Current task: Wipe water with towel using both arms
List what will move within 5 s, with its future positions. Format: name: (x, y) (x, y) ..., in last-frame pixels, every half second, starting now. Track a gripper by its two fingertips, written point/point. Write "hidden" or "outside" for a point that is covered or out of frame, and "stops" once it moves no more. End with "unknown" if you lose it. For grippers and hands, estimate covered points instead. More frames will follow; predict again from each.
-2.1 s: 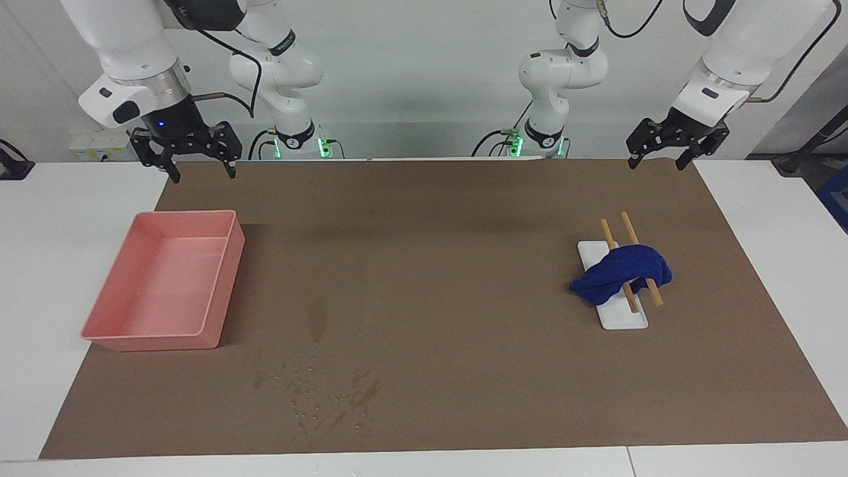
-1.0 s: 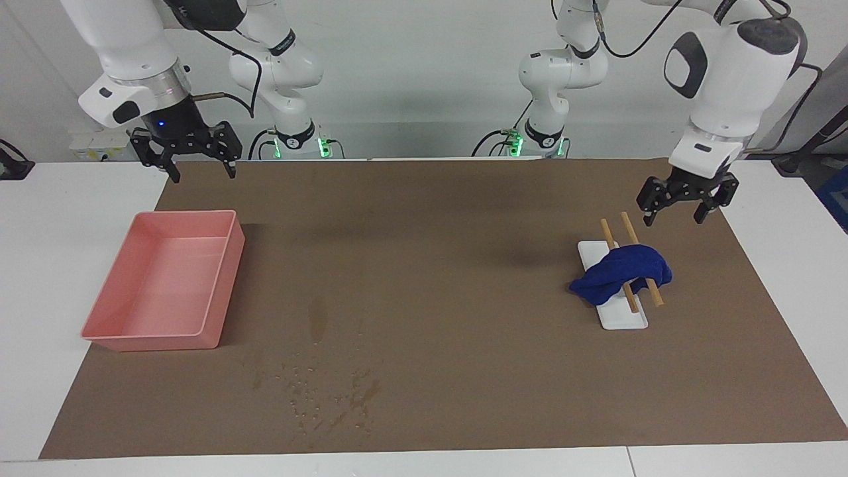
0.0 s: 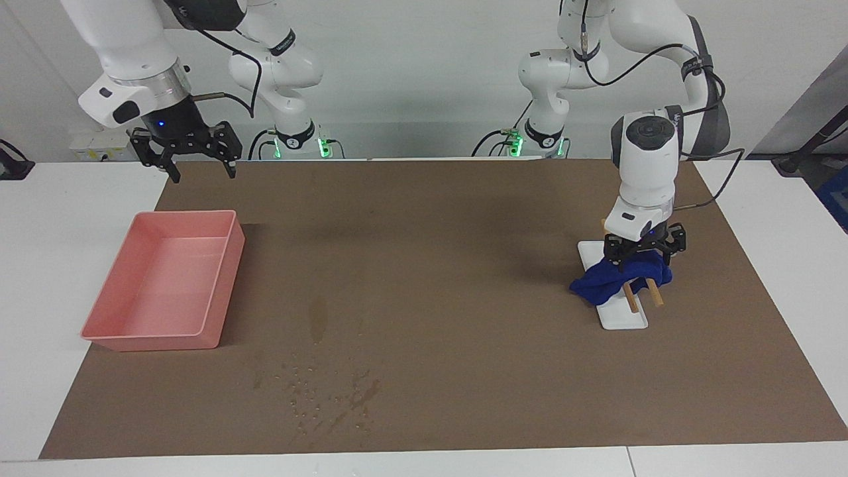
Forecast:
blue towel: (621, 274) (622, 275) (624, 273) (593, 257) (518, 244) (445, 247) (374, 239) (372, 229) (367, 220) (364, 221) (361, 223)
robot's left gripper: (624, 269)/(667, 263) (634, 273)/(658, 270) (648, 271)/(655, 270) (627, 238)/(631, 236) (544, 229)/(544, 225) (464, 232)/(462, 228) (390, 221)/(389, 217) (387, 207)/(386, 203) (381, 199)/(380, 195) stops
robot's right gripper: (179, 178)/(230, 174) (176, 178)/(227, 174) (184, 178)/(235, 173) (191, 179)/(242, 172) (220, 182)/(265, 172) (270, 187)/(303, 185) (333, 184)/(348, 194) (345, 193)/(353, 210) (347, 196)/(353, 212) (364, 200)/(368, 209) (364, 204)/(367, 208)

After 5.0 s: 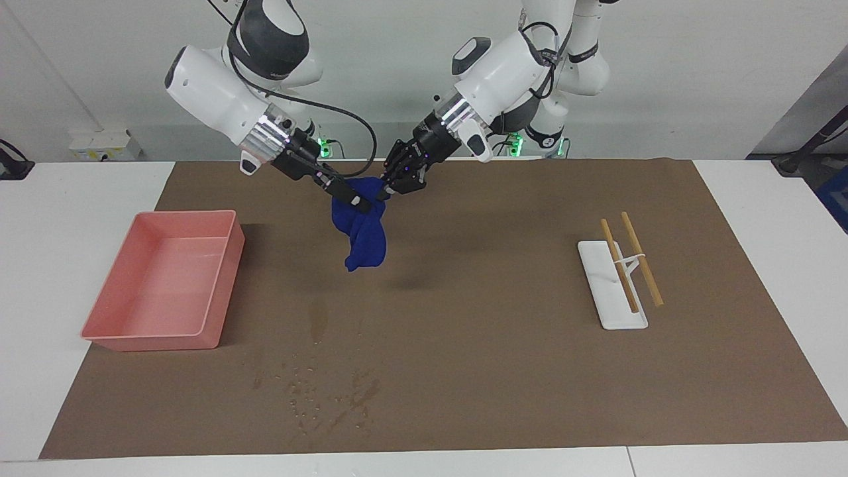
blue towel: (360, 223) (348, 226) (334, 242) (327, 266) (322, 287) (317, 312) (314, 332) (314, 341) (313, 357) (312, 376) (329, 389)
robot's left gripper: (377, 199)/(376, 194) (430, 228)/(420, 205) (505, 248)/(522, 230) (579, 232)/(620, 227) (621, 196)/(665, 194) (619, 190)/(664, 190) (627, 176)/(672, 175) stops
robot's right gripper: (364, 204)/(367, 208) (352, 207)/(357, 207) (333, 221)/(340, 220) (322, 262)/(329, 261) (324, 295)/(331, 293) (315, 325)/(323, 323) (316, 340)/(324, 339) (318, 351)/(325, 349) (315, 363)/(324, 361) (315, 382)/(323, 380) (337, 394)/(345, 392)

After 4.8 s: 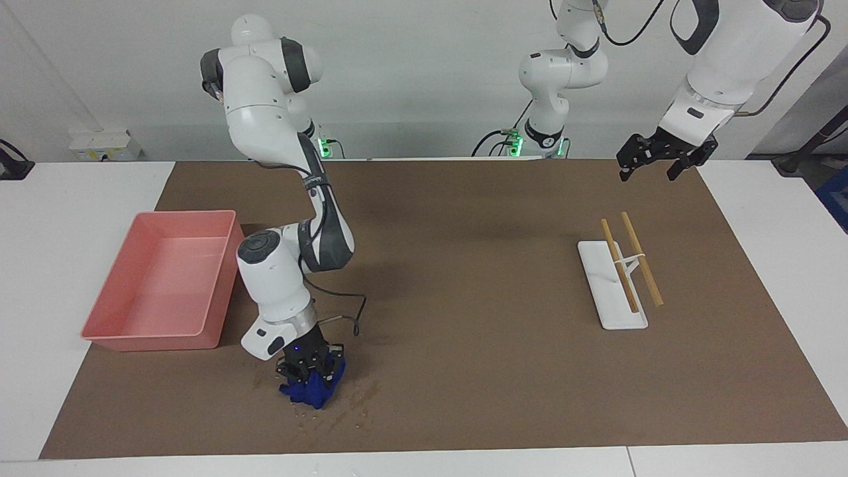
blue towel: (313, 384) (353, 397) (371, 398) (327, 413) (301, 414) (301, 380) (291, 326) (232, 257) (168, 267) (182, 276) (187, 280)
robot's right gripper: (323, 390)/(331, 388) (362, 396)/(371, 395) (385, 393)/(393, 392) (337, 410)/(346, 407) (307, 411)/(315, 408) (298, 368)/(307, 364) (278, 292)/(287, 289) (218, 233)/(228, 230) (146, 256)/(156, 254) (144, 254)/(181, 244) (197, 214)/(247, 203)

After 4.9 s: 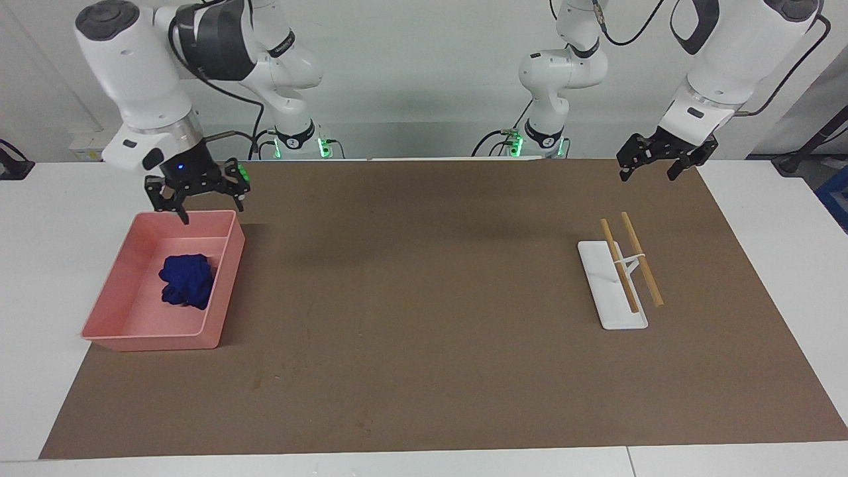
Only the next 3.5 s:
robot's right gripper: (186, 221)/(236, 210) (215, 193)/(265, 183) (206, 191)/(257, 182) (206, 194)/(256, 184) (207, 193)/(257, 184) (205, 193)/(256, 187) (195, 194)/(246, 189) (183, 194)/(234, 190)

